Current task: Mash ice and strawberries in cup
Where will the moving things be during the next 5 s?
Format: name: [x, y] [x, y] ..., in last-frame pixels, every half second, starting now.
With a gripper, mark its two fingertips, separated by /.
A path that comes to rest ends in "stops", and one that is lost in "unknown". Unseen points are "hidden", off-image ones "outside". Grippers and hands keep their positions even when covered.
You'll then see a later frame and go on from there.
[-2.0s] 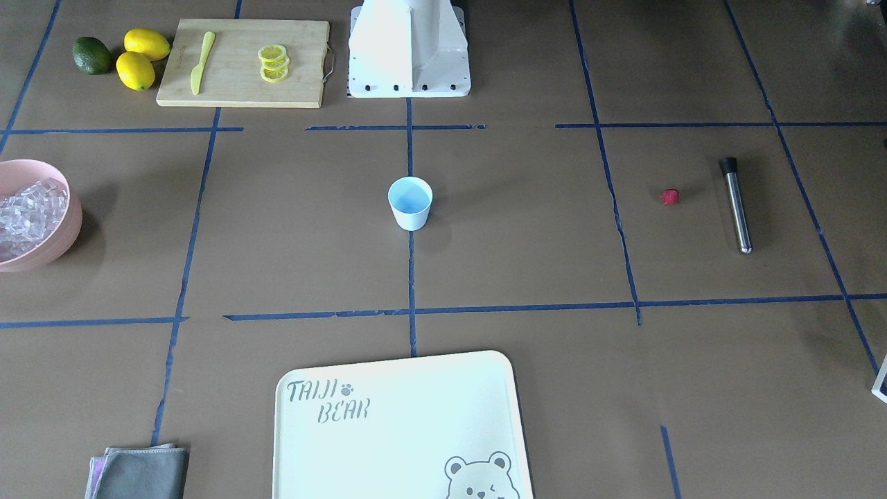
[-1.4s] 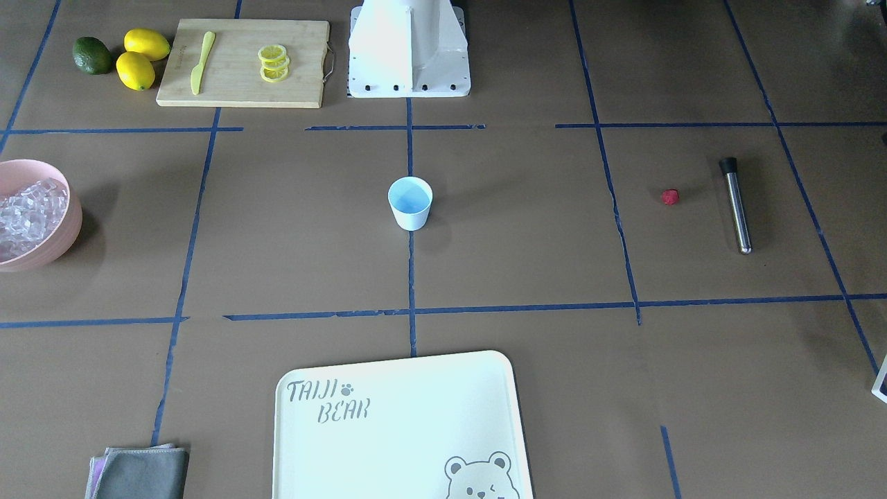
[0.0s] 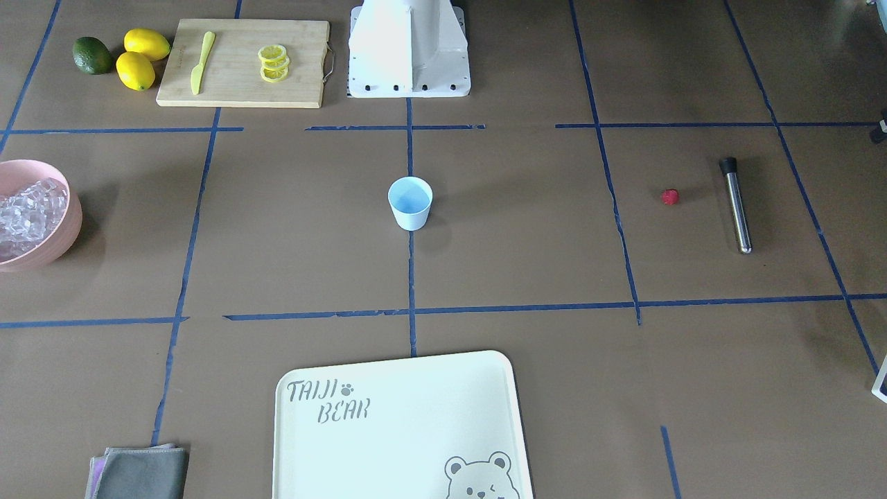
clear ice cube: [28, 219] [28, 219] [28, 219] [28, 213] [28, 207] [45, 198] [119, 177] [231, 173] [374, 182] [398, 192] [406, 202]
robot's right gripper: outside [20, 186]/outside [38, 196]/outside [47, 199]/[5, 189] [45, 205]/[13, 197] [41, 199]/[27, 197] [99, 175]/[86, 174] [278, 159]/[266, 158] [396, 180]/[384, 179] [416, 180]/[403, 178] [422, 178]/[383, 171]

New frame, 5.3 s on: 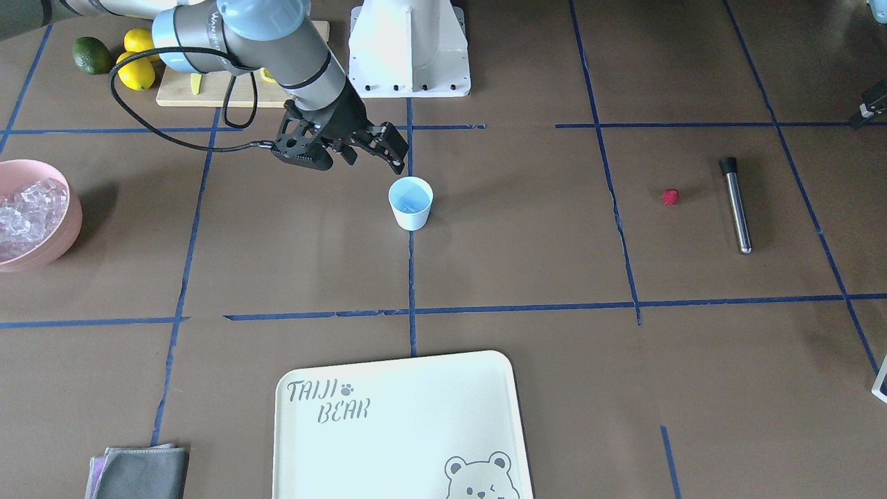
clear ice cube: [18, 219] [18, 219] [18, 219] [18, 219] [18, 219] [18, 219] [18, 219] [18, 219] [24, 214] [89, 203] [193, 191]
robot's left gripper: outside/[852, 125] [867, 140]/[820, 127] [862, 141]/[815, 128] [864, 141]/[815, 127] [863, 139]/[815, 124] [863, 138]/[814, 123] stops
robot's right gripper: [401, 169]/[358, 160] [311, 179]/[267, 170] [168, 196]/[116, 196] [54, 202]/outside [33, 211]/outside [32, 214]/outside [39, 211]/outside [40, 212]/[6, 218] [38, 210]/[23, 213] [50, 197]/[34, 201] [117, 189]/[102, 193]

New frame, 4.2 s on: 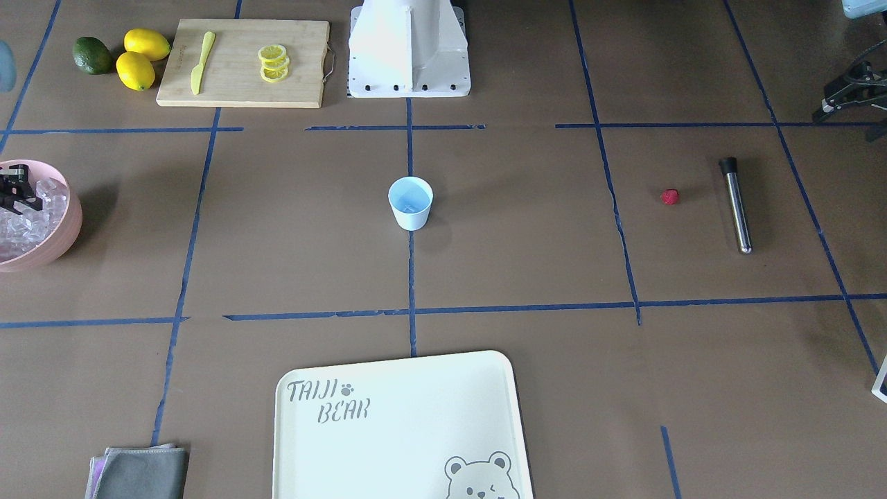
clear ice cube: [28, 211] [132, 198] [236, 186] [340, 173] [370, 183] [392, 196] [412, 207] stops
robot's right gripper: [43, 205]/[28, 208] [62, 191]/[46, 196] [195, 184]/[181, 187] [354, 172]/[341, 173] [400, 179]/[387, 179] [421, 186]/[396, 185] [409, 183]/[362, 182] [247, 197]/[201, 194] [88, 200]/[40, 194] [29, 203]/outside [31, 219]/outside

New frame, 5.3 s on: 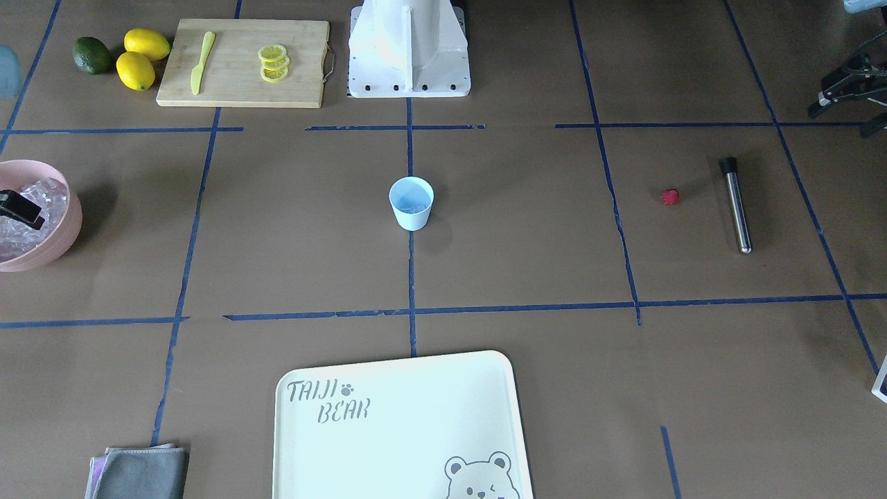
clear ice cube: [19, 229] [21, 223] [22, 217] [23, 211] [154, 199] [296, 186] [388, 185] [403, 199] stops
robot's left gripper: [857, 132]/[809, 115] [857, 130]/[809, 112] [856, 129]/[809, 112] [856, 129]/[809, 112] [856, 129]/[808, 111] [856, 129]/[808, 112] [856, 129]/[808, 112] [855, 130]/[807, 113] [836, 136]/[789, 118] [772, 161]/[726, 150] [708, 190]/[666, 188]
robot's right gripper: [42, 223]/outside [42, 225]/[1, 215] [35, 223]/[17, 219] [39, 210]/[20, 208] [124, 184]/[106, 184] [325, 174]/[309, 172] [409, 179]/[393, 176] [417, 179]/[398, 175] [425, 178]/[381, 170] [324, 181]/[279, 173] [149, 187]/[100, 185]

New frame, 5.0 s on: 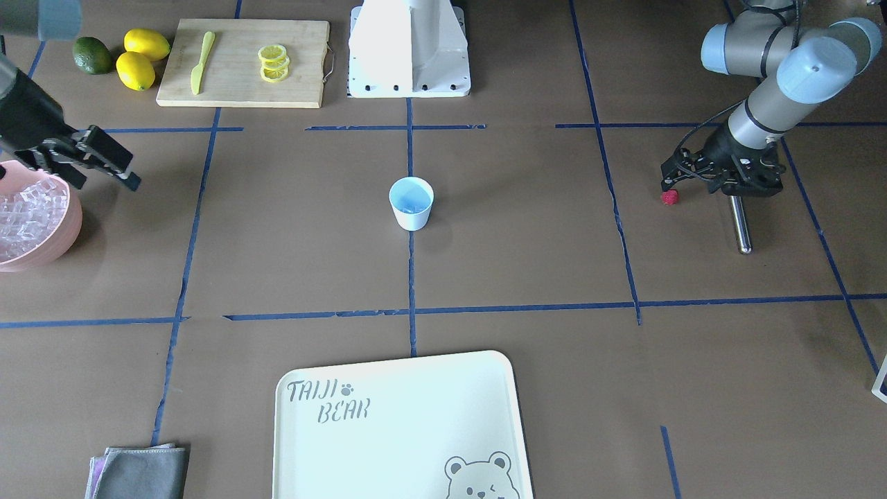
red strawberry: [669, 197] [669, 197] [669, 197] [610, 193] [530, 187] [456, 186] [411, 190] [407, 195] stops
robot's left gripper: [706, 191]/[663, 190] [698, 198]/[655, 198] [691, 200]/[650, 200] [668, 201]/[653, 200] [560, 199]/[546, 198] [445, 191]/[430, 190] [414, 198]/[397, 197] [427, 197]/[392, 195] [536, 206]/[502, 200] [700, 223]/[666, 212] [762, 235]/[723, 226]
robot's right gripper: [136, 188]/[85, 186] [43, 185]/outside [2, 180]/outside outside outside outside outside outside outside stops

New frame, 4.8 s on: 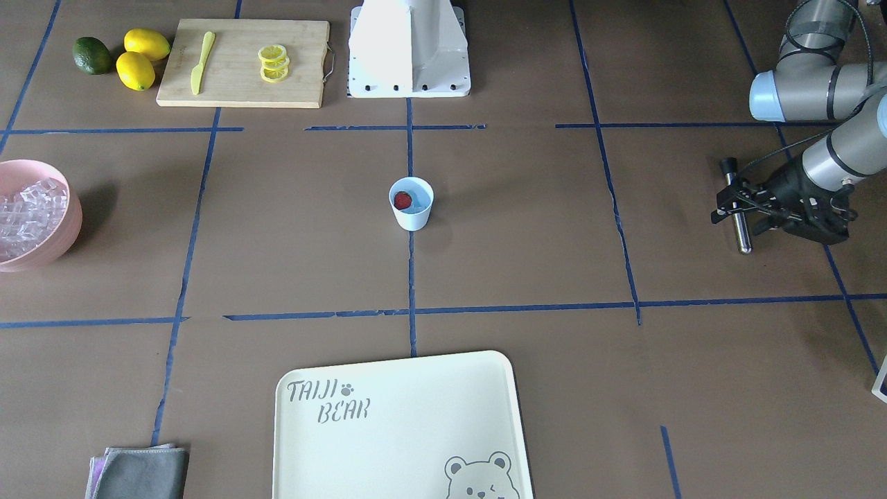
steel muddler with black tip: [736, 205] [736, 205] [736, 205] [736, 205] [728, 202] [706, 195] [616, 171] [514, 148] [428, 132] [416, 143] [414, 158]
robot's left gripper: [747, 231]/[711, 220] [772, 240]/[731, 234] [774, 242]/[733, 239] [761, 240]/[721, 237] [754, 240]/[724, 237] [731, 238]/[718, 236] [640, 218]/[627, 212] [479, 166]/[464, 154] [419, 142]/[403, 126] [407, 148]/[392, 134] [409, 165]/[395, 153]

